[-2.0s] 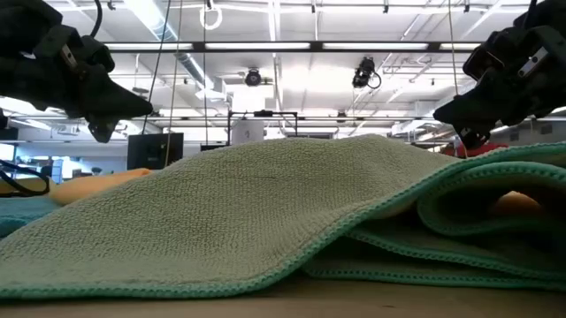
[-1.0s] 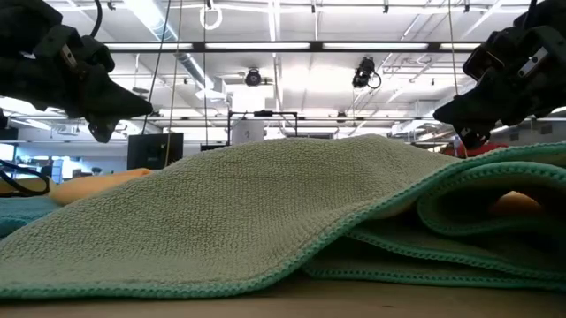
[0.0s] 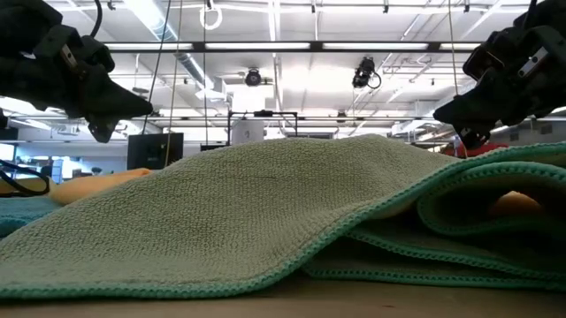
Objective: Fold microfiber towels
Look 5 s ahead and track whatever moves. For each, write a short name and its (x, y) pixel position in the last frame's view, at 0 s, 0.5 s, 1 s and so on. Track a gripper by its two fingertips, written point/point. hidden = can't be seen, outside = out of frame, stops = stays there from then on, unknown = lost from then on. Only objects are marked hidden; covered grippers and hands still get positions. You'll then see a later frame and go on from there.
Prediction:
green microfiber towel: (318, 221) (318, 221) (318, 221) (318, 221) (318, 221) (318, 221) (284, 224) (222, 220) (190, 216) stops
orange microfiber towel: (469, 199) (469, 199) (469, 199) (469, 199) (469, 199) (469, 199) hidden (283, 185) (347, 197) (392, 206) (407, 177)
robot's left gripper: (151, 114)/(150, 111) (156, 93)/(155, 89) (157, 93)/(157, 92) (174, 87)/(174, 87) (191, 120)/(191, 119) (180, 170)/(179, 170) (62, 232)/(62, 232) (72, 166)/(71, 166) (237, 135)/(237, 135) (308, 162)/(309, 161) (317, 128)/(324, 119)
robot's right gripper: (434, 116)/(433, 119) (434, 116)/(433, 119) (424, 107)/(423, 109) (394, 102)/(395, 104) (370, 154)/(375, 156) (409, 181)/(420, 187) (383, 218)/(386, 221) (221, 165)/(221, 166) (332, 139)/(336, 143) (401, 189)/(417, 199) (370, 117)/(371, 118)

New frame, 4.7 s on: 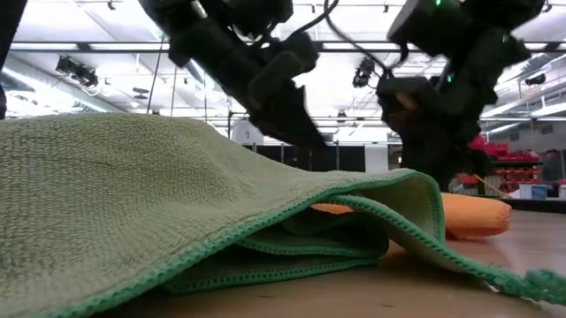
orange microfiber towel: (394, 207) (425, 181) (455, 189) (460, 193) (460, 193) (460, 193) (460, 192) (445, 172) (437, 147) (472, 161) (500, 172)
robot's left gripper: (322, 153)/(326, 151) (311, 132)/(314, 120) (318, 172)/(320, 165) (335, 189)/(340, 185) (314, 172)/(318, 167) (288, 178)/(290, 174) (268, 186)/(269, 183) (260, 131)/(260, 125) (264, 97)/(258, 92) (322, 152)/(317, 155) (352, 167)/(349, 168)
robot's right gripper: (398, 193)/(407, 199) (382, 91)/(382, 91) (438, 132)/(438, 133) (445, 121)/(446, 131) (377, 145)/(385, 157) (353, 191)/(357, 195) (345, 213)/(347, 215) (346, 106)/(346, 107) outside outside outside

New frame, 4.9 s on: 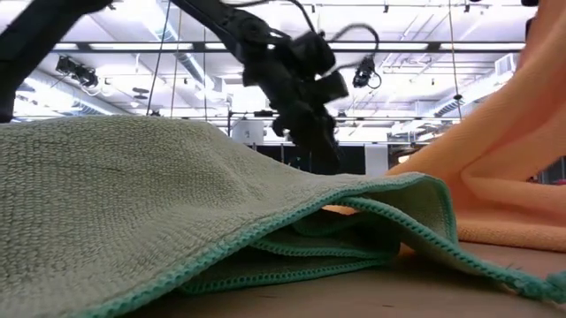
green microfiber towel: (196, 218) (196, 218) (196, 218) (196, 218) (196, 218) (196, 218) (196, 218) (196, 218) (159, 213) (97, 205) (79, 201)
orange microfiber towel: (500, 172) (500, 172) (500, 170) (460, 138) (419, 107) (395, 92) (431, 148) (450, 159) (455, 186) (455, 231) (455, 249)
robot's left gripper: (344, 166)/(340, 166) (349, 183)/(343, 182) (333, 201)/(328, 200) (324, 186)/(324, 186) (321, 37)/(321, 37) outside (403, 16)/(403, 15) (371, 83)/(375, 57) (241, 199)/(235, 202) (124, 203)/(123, 204) (181, 120)/(184, 116)

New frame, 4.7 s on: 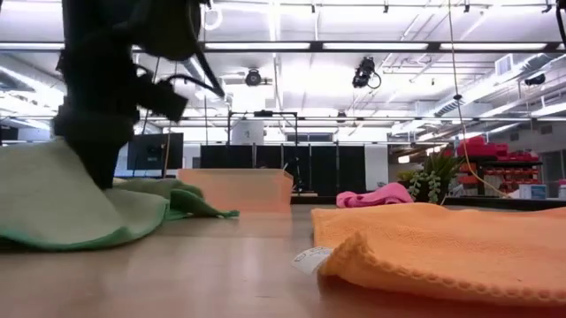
green microfiber towel: (73, 201) (84, 201) (93, 201) stops
pink microfiber towel: (376, 198) (376, 198) (376, 198) (374, 198) (372, 199) (272, 152) (173, 105) (130, 102) (127, 129) (123, 155) (122, 161)
robot's left gripper: (108, 188)/(108, 189) (256, 66)/(262, 54) (374, 111)/(385, 109) (389, 168)/(403, 168) (378, 208)/(385, 209) (353, 92)/(353, 91) (207, 21)/(207, 21) (146, 108)/(146, 108) (128, 122)/(140, 117) (201, 22)/outside (252, 61)/(250, 10)

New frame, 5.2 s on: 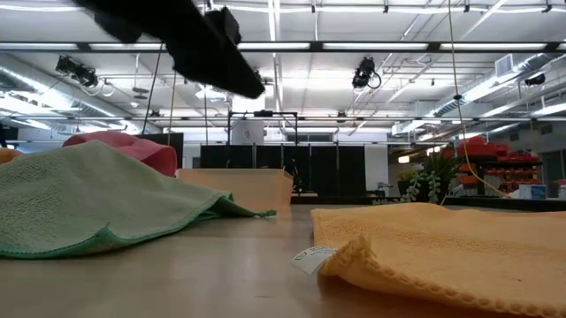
orange microfiber towel: (455, 249) (455, 249) (455, 249) (439, 187) (423, 125) (415, 95) (391, 132) (365, 187) (376, 207) (377, 211) (380, 217)
robot's left gripper: (266, 97)/(224, 58) (329, 155)/(232, 163) (400, 259)/(354, 303) (377, 50)/(377, 48) outside outside (185, 80)/(185, 79) (245, 84)/(245, 84) (260, 145)/(260, 144) (249, 159)/(249, 159) (245, 167)/(257, 158)

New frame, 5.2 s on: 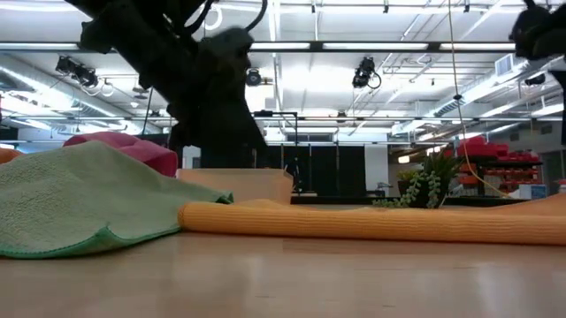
orange microfiber towel: (380, 221) (380, 221) (389, 228) (389, 228) (380, 227) (395, 222) (394, 222) (394, 227) (415, 239) (469, 252) (469, 252)
robot's left gripper: (254, 159)/(266, 146) (256, 194)/(257, 193) (299, 179)/(300, 177) (307, 124)/(307, 123) (257, 218)/(257, 218) (254, 148)/(254, 147) (282, 187)/(282, 187) (252, 211)/(252, 210) (201, 167)/(198, 166) (243, 102)/(234, 101) (341, 191)/(286, 238)
robot's right gripper: outside outside (549, 197)/(550, 197) (552, 143)/(552, 143) outside (434, 191)/(435, 191) (390, 171)/(391, 171) (310, 238)/(310, 238) outside outside outside

